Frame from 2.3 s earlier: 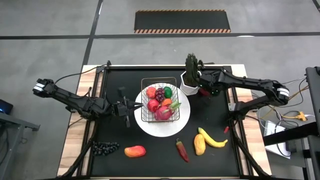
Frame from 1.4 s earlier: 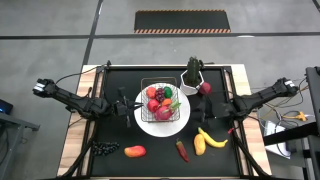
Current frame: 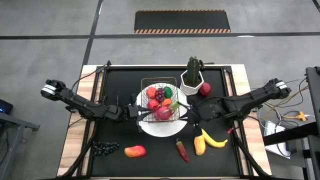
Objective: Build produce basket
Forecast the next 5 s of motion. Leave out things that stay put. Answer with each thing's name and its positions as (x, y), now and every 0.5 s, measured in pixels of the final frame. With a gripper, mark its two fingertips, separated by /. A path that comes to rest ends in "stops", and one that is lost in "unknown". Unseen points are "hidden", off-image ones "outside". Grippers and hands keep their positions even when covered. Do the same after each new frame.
left gripper: (153, 110)/(153, 111) (153, 110)/(153, 111) (149, 105)/(149, 106) (145, 99)/(145, 100) (141, 96)/(142, 98) stops
right gripper: (178, 119)/(178, 102) (185, 119)/(183, 105) (191, 111)/(190, 99) (198, 99)/(198, 87) (202, 94)/(203, 82) (200, 93)/(202, 82) (200, 93)/(202, 82) (199, 93)/(201, 82) (196, 91)/(198, 80) stops

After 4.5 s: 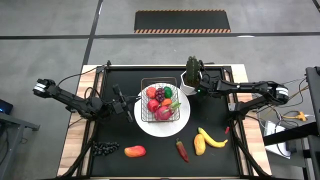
right gripper: (194, 91)/(198, 81) (196, 91)/(199, 81) (198, 91)/(201, 82) (198, 93)/(201, 82) (199, 93)/(202, 82) (200, 93)/(202, 82) (200, 93)/(203, 82) (201, 93)/(203, 82) (201, 92)/(203, 81) (201, 90)/(203, 80) (204, 85)/(205, 75)

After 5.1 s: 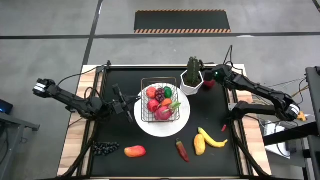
red pomegranate: (209, 82) (207, 83) (208, 82) (207, 83) (208, 83) (209, 83) (212, 80) (217, 74) (221, 68) (223, 77) (204, 89)
left gripper: (141, 96)/(142, 98) (142, 97)/(142, 98) (142, 97)/(142, 98) (142, 97)/(142, 98) (142, 97)/(142, 98) (142, 97)/(142, 98) (141, 97)/(142, 98) (141, 96)/(142, 98) (143, 100)/(143, 101) (148, 104)/(148, 106) (148, 104)/(148, 108)
right gripper: (205, 84)/(205, 75) (201, 82)/(202, 73) (202, 80)/(203, 71) (203, 80)/(204, 71) (204, 83)/(203, 73) (205, 85)/(204, 76) (207, 84)/(207, 74) (212, 78)/(213, 69) (221, 75)/(222, 63) (227, 82)/(228, 71) (208, 95)/(209, 82)

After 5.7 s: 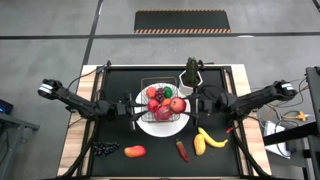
red pomegranate: (178, 105) (176, 106) (174, 107) (173, 107) (168, 111) (166, 113) (166, 113) (168, 112) stops
left gripper: (148, 105)/(149, 111) (154, 104)/(155, 112) (160, 103)/(161, 113) (166, 102)/(167, 114) (164, 102)/(165, 114) (162, 105)/(163, 116) (170, 120)/(170, 123) (161, 110)/(162, 113) (154, 104)/(155, 107) (155, 110)/(155, 112) (155, 111)/(156, 113)
right gripper: (181, 112)/(182, 98) (177, 113)/(179, 99) (174, 114)/(176, 100) (170, 114)/(173, 100) (171, 112)/(174, 97) (173, 110)/(176, 95) (176, 110)/(178, 96) (181, 109)/(184, 95) (190, 107)/(193, 93) (196, 110)/(198, 96) (193, 115)/(194, 101)

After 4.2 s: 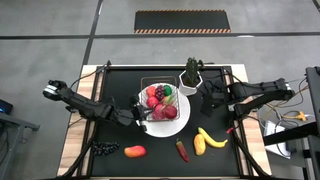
yellow mango: (199, 145) (199, 145) (199, 145) (199, 145) (199, 145) (199, 145) (199, 145) (196, 143) (181, 138) (163, 133) (160, 128)
left gripper: (154, 109)/(154, 111) (155, 111)/(156, 113) (155, 111)/(156, 112) (157, 110)/(157, 112) (157, 108)/(157, 110) (156, 106)/(157, 108) (154, 105)/(155, 107) (154, 105)/(154, 107) (154, 111)/(153, 115) (157, 121)/(155, 131) (158, 121)/(156, 137)
right gripper: (199, 105)/(201, 91) (194, 113)/(195, 100) (192, 116)/(193, 102) (193, 131)/(192, 118) (193, 140)/(197, 130) (192, 148)/(204, 140) (193, 148)/(203, 142) (191, 147)/(200, 141) (181, 144)/(187, 134) (165, 138)/(167, 129) (163, 133)/(165, 125)

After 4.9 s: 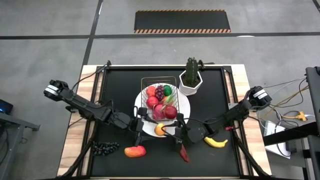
yellow mango: (161, 129) (160, 122) (159, 114) (150, 84) (149, 84) stops
yellow banana: (211, 139) (211, 139) (211, 139) (211, 139) (211, 139) (211, 139) (211, 139) (211, 139) (211, 139) (200, 134) (184, 130)
left gripper: (158, 123)/(155, 138) (160, 115)/(158, 130) (161, 107)/(161, 121) (147, 81)/(154, 89) (147, 82)/(154, 89) (145, 82)/(154, 89) (142, 84)/(152, 94) (148, 89)/(154, 101) (150, 91)/(155, 104) (153, 95)/(158, 108) (161, 106)/(163, 120)
right gripper: (162, 133)/(163, 126) (166, 132)/(169, 121) (169, 131)/(175, 116) (174, 125)/(178, 111) (173, 126)/(174, 111) (178, 125)/(181, 112) (191, 127)/(193, 115) (200, 138)/(205, 129) (204, 141)/(210, 135) (198, 139)/(202, 132) (185, 136)/(187, 128)

